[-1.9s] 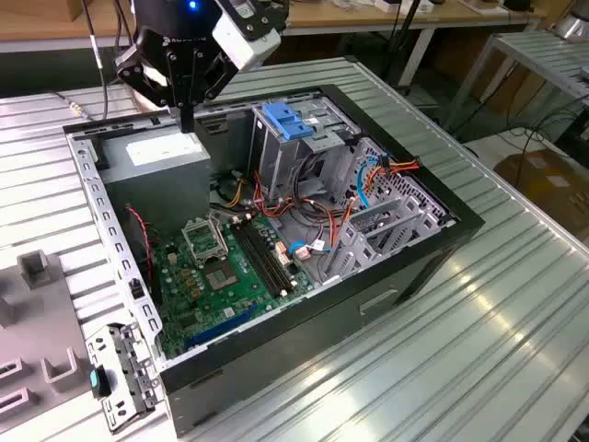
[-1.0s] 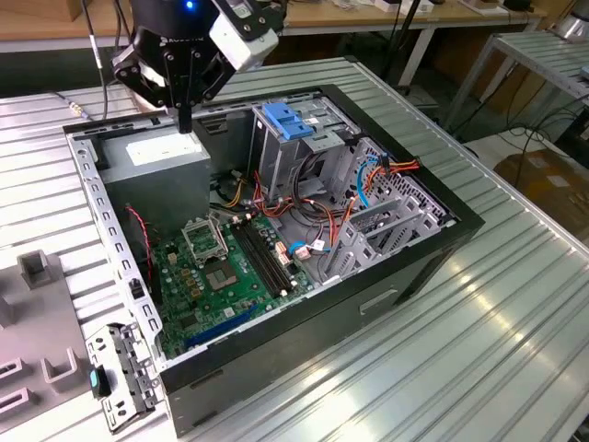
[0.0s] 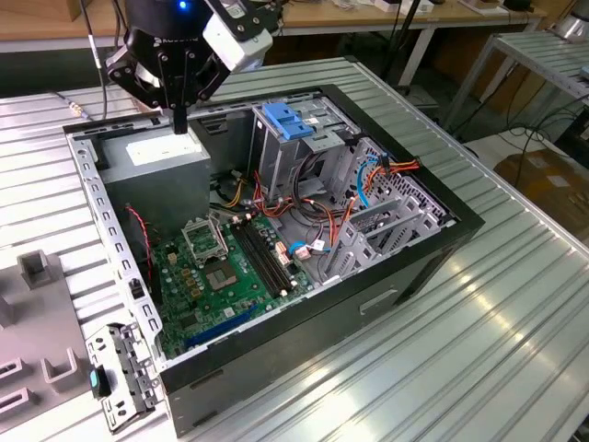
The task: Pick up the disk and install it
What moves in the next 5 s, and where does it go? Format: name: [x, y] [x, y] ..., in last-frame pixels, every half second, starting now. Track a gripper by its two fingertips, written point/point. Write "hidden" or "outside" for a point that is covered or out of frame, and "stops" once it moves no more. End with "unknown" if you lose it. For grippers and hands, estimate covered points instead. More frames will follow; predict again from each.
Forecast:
gripper: [180, 133]/[180, 133] [178, 133]/[178, 133] [177, 133]/[176, 134] [175, 134]/[175, 134] [174, 134]/[173, 134] [170, 135]/[169, 135] [166, 136]/[165, 136] [161, 139]/[160, 139] [150, 142]/[149, 142] [146, 143]/[145, 143] [143, 144]/[142, 144]

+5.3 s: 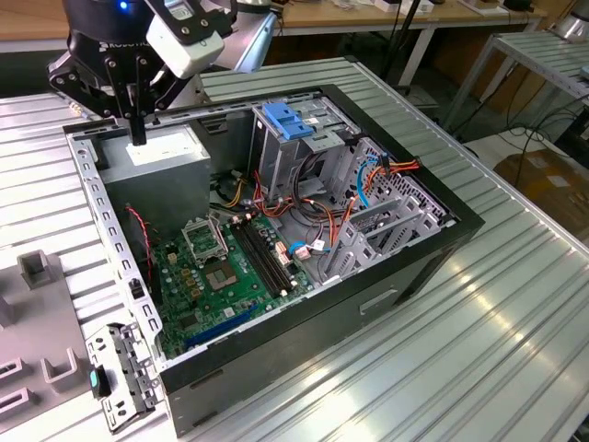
gripper: [140, 144]/[139, 145] [136, 145]/[135, 146] [131, 146]/[130, 146] [121, 149]/[121, 149] [115, 150]/[115, 150] [110, 151]/[109, 151] [101, 153]/[101, 153] [94, 155]/[94, 155] [84, 157]/[83, 157] [70, 159]/[70, 159] [56, 159]/[55, 159]

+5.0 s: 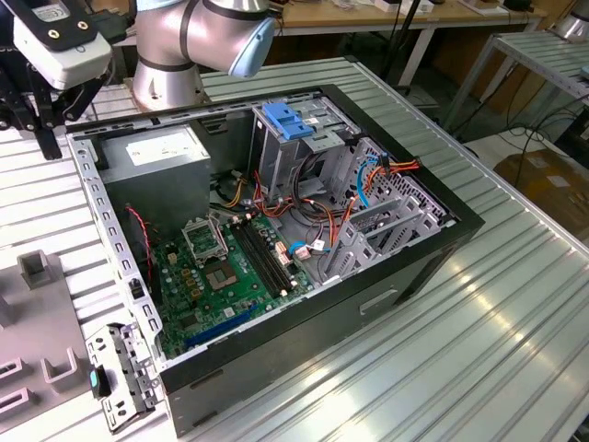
gripper: [56, 159]/[55, 159] [46, 158]/[45, 158] [30, 155]/[29, 156] [17, 155]/[17, 155] [5, 154]/[5, 154] outside outside outside outside outside outside

